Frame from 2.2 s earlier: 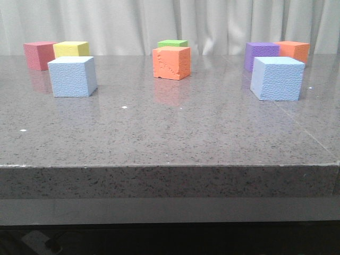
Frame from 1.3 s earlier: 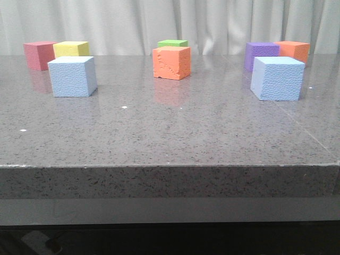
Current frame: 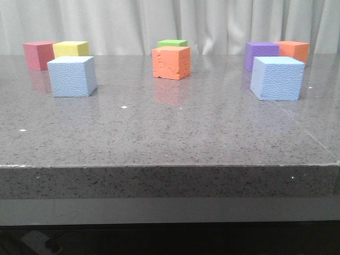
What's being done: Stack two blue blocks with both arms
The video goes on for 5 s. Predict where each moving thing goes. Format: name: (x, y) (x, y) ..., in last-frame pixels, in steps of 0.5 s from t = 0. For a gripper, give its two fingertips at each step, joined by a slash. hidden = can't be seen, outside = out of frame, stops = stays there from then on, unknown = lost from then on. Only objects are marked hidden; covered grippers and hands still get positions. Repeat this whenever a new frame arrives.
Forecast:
light blue block: (278, 78) (278, 78) (278, 78) (278, 78) (278, 78) (278, 78) (277, 78) (250, 70) (202, 69) (182, 78) (178, 83)
robot's right gripper: outside outside outside outside outside (284, 24)/(326, 27) (253, 58)/(288, 61) (245, 65)/(274, 68) (168, 48)/(201, 50) (157, 70)/(192, 71) (161, 20)/(200, 21)

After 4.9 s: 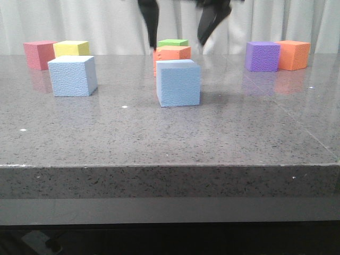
light blue block: (73, 76) (73, 76) (73, 76) (73, 76) (73, 76) (73, 76) (73, 76) (73, 76) (81, 70) (125, 34) (172, 26)
robot's left gripper: outside outside outside outside outside outside (53, 35)/(86, 37) (54, 70)/(87, 72) (61, 75)/(87, 77) (114, 31)/(128, 35) (169, 18)/(174, 27)
robot's right gripper: (157, 35)/(195, 36) outside outside outside stops

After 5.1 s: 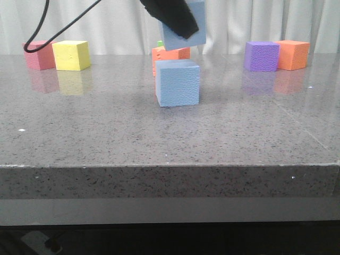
light blue block: (182, 25) (180, 33) (178, 40) (176, 45) stops
robot's left gripper: (174, 18)/(178, 29) (169, 36)/(170, 47) (173, 36)/(177, 46) (168, 37)/(176, 48) outside outside outside outside outside outside outside

